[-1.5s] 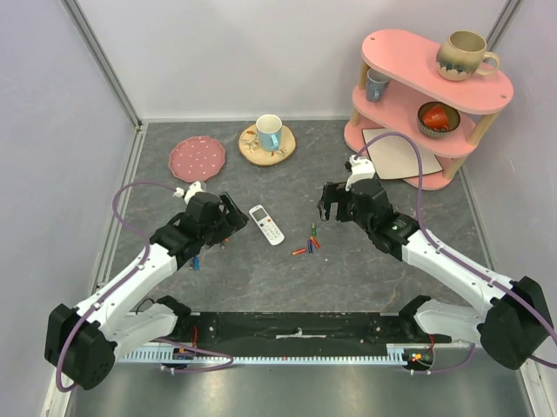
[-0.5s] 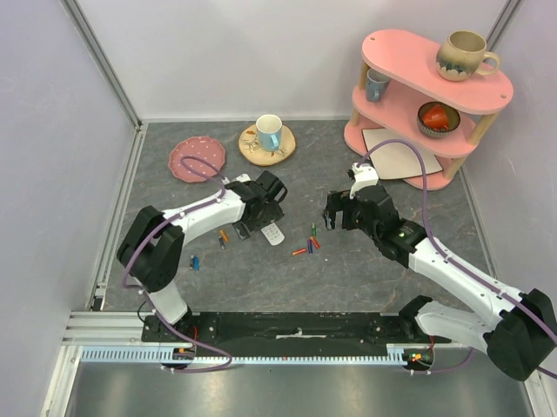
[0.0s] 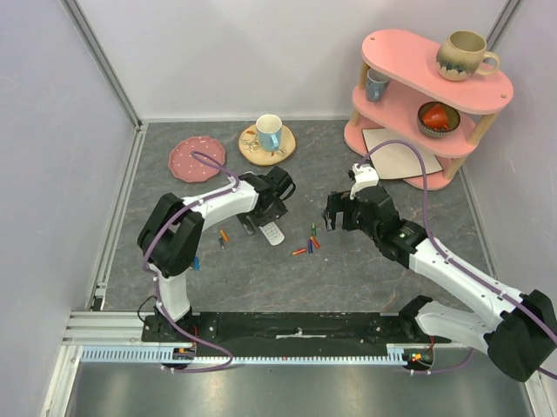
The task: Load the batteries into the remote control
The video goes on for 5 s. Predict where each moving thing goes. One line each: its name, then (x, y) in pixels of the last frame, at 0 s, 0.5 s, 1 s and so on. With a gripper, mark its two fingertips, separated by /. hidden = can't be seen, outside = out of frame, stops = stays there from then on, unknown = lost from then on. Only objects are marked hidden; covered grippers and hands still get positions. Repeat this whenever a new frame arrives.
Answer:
white remote control: (266, 225) (265, 219) (264, 214) (263, 208) (264, 207) (265, 204) (264, 204) (268, 205) (274, 206) (285, 205) (289, 206)
robot's left gripper: (253, 232)/(276, 217) (252, 231)/(269, 219) (254, 228)/(267, 220) (262, 202)/(268, 197) (266, 195)/(266, 198) (268, 196)/(267, 197) (268, 196)/(266, 197) (267, 197)/(265, 198) (254, 191)/(256, 188) (268, 197)/(285, 195) (273, 201)/(287, 198)
robot's right gripper: (325, 213)/(351, 208) (325, 214)/(351, 208) (325, 216)/(351, 211) (302, 211)/(322, 204) (287, 215)/(294, 209) (267, 225)/(274, 217) (262, 224)/(266, 219) (262, 226)/(266, 222) (279, 226)/(288, 218) (291, 221)/(304, 213) (292, 223)/(304, 214)

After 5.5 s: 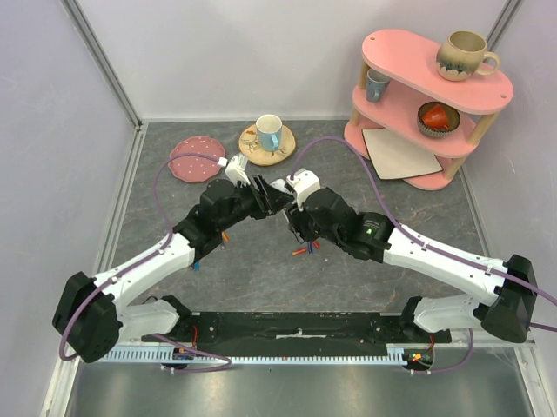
white remote control: (288, 207) (288, 207) (287, 210) (275, 207) (267, 211) (262, 210) stops
white battery cover: hidden hidden hidden (284, 219) (278, 222) (274, 221) stops
robot's left gripper: (282, 199)/(293, 197) (289, 197)/(295, 195) (287, 201)/(292, 200) (272, 199)/(278, 198) (265, 202)/(269, 201) (257, 200)/(262, 199) stops
robot's right gripper: (291, 225)/(303, 216) (290, 225)/(303, 216) (285, 228)/(309, 211) (305, 215)/(333, 205) (293, 227)/(312, 223) (283, 228)/(291, 229) (279, 227)/(284, 228) (280, 225)/(284, 226) (279, 223)/(282, 224) (279, 223)/(281, 224) (274, 222)/(279, 224)

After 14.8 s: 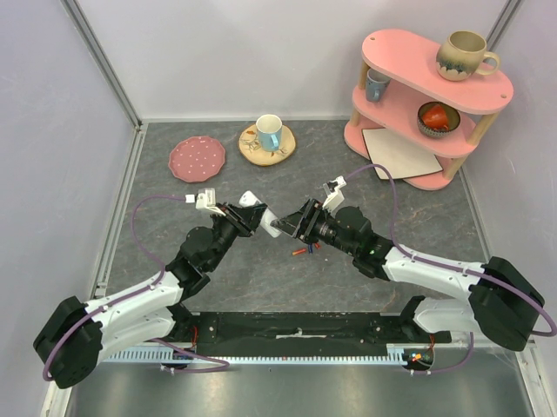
white remote control: (261, 214) (261, 215) (261, 216) (261, 217) (262, 218) (265, 219) (266, 220) (265, 221) (267, 223) (273, 227) (275, 227)
white battery cover: (272, 225) (272, 226) (272, 228) (272, 229) (273, 230) (275, 231) (277, 232) (276, 232) (277, 234) (282, 240) (284, 240)
robot's left gripper: (260, 204)/(265, 204) (260, 205)/(266, 205) (261, 207)/(266, 206) (261, 207)/(267, 206) (262, 209)/(267, 208) (263, 209)/(268, 208) (265, 211)/(270, 209) (264, 210)/(268, 208) (265, 216)/(268, 212) (276, 216)/(277, 214) (277, 217)/(278, 214)
robot's right gripper: (273, 223)/(282, 226) (273, 224)/(283, 227) (274, 224)/(284, 227) (274, 224)/(284, 228) (275, 226)/(285, 229) (275, 226)/(288, 229) (274, 226)/(291, 229) (278, 224)/(298, 223) (285, 222)/(307, 209) (285, 241)/(304, 225) (284, 246)/(300, 230)

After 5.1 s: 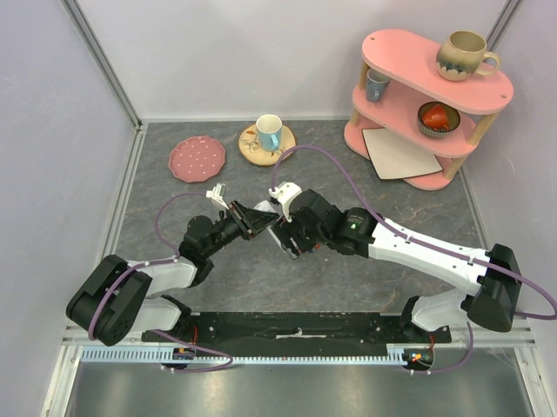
white remote control: (275, 227) (275, 228) (275, 228) (275, 228) (273, 232) (267, 244) (263, 248) stops
white battery cover: (284, 240) (284, 241) (284, 240) (285, 240) hidden hidden (351, 229) stops
robot's left gripper: (277, 217)/(278, 214) (277, 218)/(279, 215) (278, 218)/(279, 215) (277, 218)/(279, 215) (276, 218)/(278, 215) (268, 233)/(269, 231) (265, 238)/(266, 237) (264, 239)/(266, 238) (262, 237)/(263, 235) (265, 235)/(267, 233) (267, 238)/(269, 237)
robot's right gripper: (284, 246)/(300, 230) (284, 242)/(296, 230) (284, 242)/(292, 234) (286, 241)/(291, 235) (307, 224)/(314, 219) (349, 225)/(356, 224) (346, 231)/(356, 230) (338, 223)/(360, 221) (312, 233)/(327, 227) (322, 251)/(333, 245) (319, 255)/(329, 249)

